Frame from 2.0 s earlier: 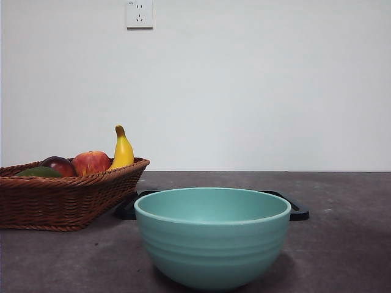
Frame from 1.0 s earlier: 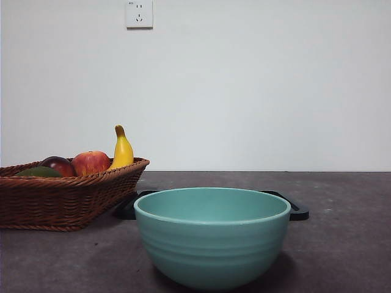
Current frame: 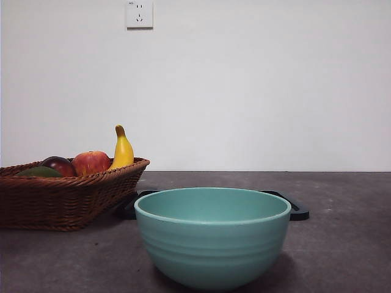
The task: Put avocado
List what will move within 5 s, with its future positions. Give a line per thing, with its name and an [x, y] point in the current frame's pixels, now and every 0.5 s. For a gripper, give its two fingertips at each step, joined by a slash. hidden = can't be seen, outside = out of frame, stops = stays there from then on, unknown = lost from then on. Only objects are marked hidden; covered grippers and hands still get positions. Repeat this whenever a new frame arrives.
green avocado: [38, 185] [38, 185] [38, 185] [38, 185] [38, 185] [36, 185] [37, 176] [59, 113] [114, 70] [176, 121] [205, 219]
left gripper: outside outside [31, 78]/[0, 82] [44, 120]/[6, 124] [58, 170]/[16, 172] [58, 190]/[23, 189] [58, 179]/[26, 177] [82, 109]/[48, 113] [139, 61]/[99, 72] [203, 115]/[160, 121] [230, 232]/[192, 215]

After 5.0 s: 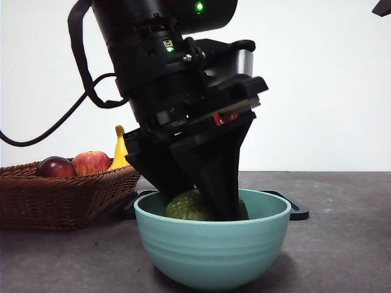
green avocado: [206, 223] [208, 231] [208, 231] [208, 231] [208, 231] [208, 231] [210, 230] [194, 205] [190, 143] [207, 174] [206, 184]
teal bowl: [212, 237] [212, 237] [212, 237] [212, 237] [212, 237] [212, 237] [213, 237] [196, 211] [190, 145] [208, 175] [207, 186]
left gripper: [231, 237]/[193, 219] [236, 238]/[190, 220] [193, 40]/[155, 62] [74, 25]/[43, 69] [27, 7]/[6, 70] [21, 4]/[2, 70] [21, 4]/[2, 70] [21, 4]/[2, 70] [22, 4]/[3, 69] [23, 4]/[4, 69] [24, 4]/[6, 68]
right gripper: [372, 10]/[377, 15] [372, 10]/[377, 15] [371, 10]/[376, 15] [347, 2]/[361, 34] [288, 90]/[316, 119] [242, 176]/[269, 184] [238, 202]/[252, 200] [228, 185]/[236, 182] [220, 132]/[226, 132] [233, 164]/[238, 164] [232, 156]/[239, 158]

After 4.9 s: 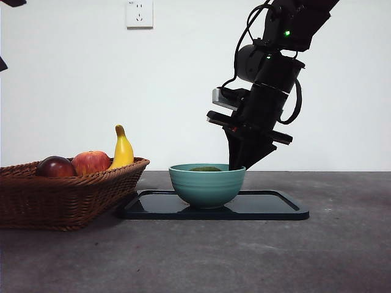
left gripper: [24, 4]/[6, 68] [24, 4]/[6, 68] [26, 3]/[7, 68] [31, 2]/[12, 66] [27, 22]/[18, 48] [24, 33]/[21, 39] outside outside outside outside outside
right gripper: [232, 174]/[237, 175] [233, 109]/[246, 113] [288, 1]/[301, 2] [306, 13]/[318, 30] [312, 21]/[320, 34] [312, 23]/[318, 31] stops

